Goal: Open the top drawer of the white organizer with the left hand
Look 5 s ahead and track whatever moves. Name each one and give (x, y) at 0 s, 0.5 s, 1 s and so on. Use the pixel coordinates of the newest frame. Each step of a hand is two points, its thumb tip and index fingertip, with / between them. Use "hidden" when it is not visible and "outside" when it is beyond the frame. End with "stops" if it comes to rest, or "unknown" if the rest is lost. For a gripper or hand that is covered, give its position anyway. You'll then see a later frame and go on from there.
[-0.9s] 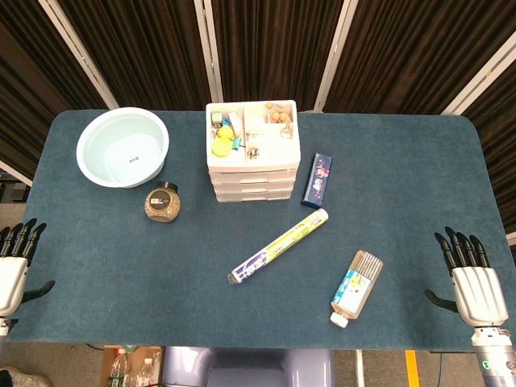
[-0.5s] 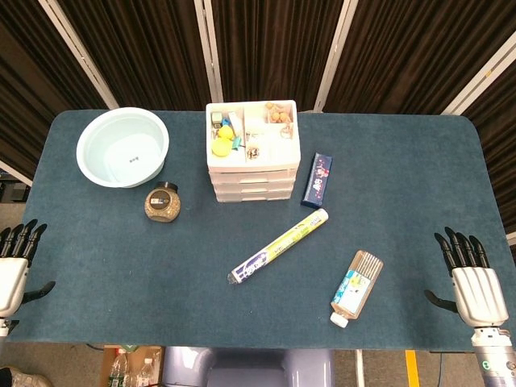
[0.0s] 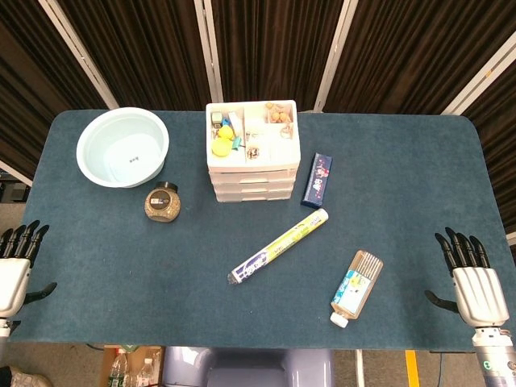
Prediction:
left hand: (56, 284)/(48, 226) (70, 266)/(70, 224) (129, 245)/(132, 215) (199, 234)/(203, 209) (230, 223)/(234, 198) (248, 215)/(251, 188) (256, 213)/(257, 185) (256, 211)/(256, 185) (258, 207)/(258, 180) (265, 205)/(266, 180) (272, 209)/(274, 184)

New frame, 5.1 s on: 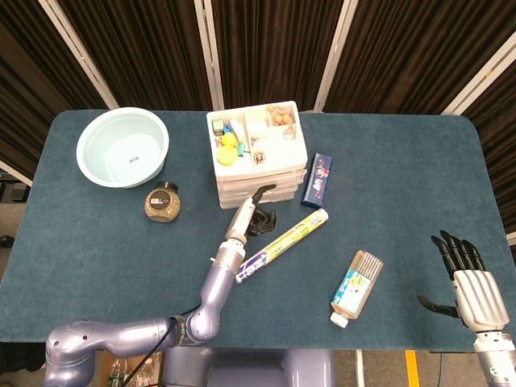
clear plastic drawer: (259, 159) (259, 165) (259, 165) (259, 165) (259, 165) (259, 165) (261, 172) (263, 179) (267, 187) (272, 195) (272, 195)
left hand: (273, 210)/(276, 185) (266, 219)/(272, 197) (256, 231)/(267, 214) (248, 218)/(261, 200) (238, 209)/(249, 186) (231, 210)/(241, 190) (239, 218)/(247, 201) (241, 226)/(250, 210) (246, 234)/(257, 219) (248, 242)/(260, 219) (241, 246)/(254, 197)

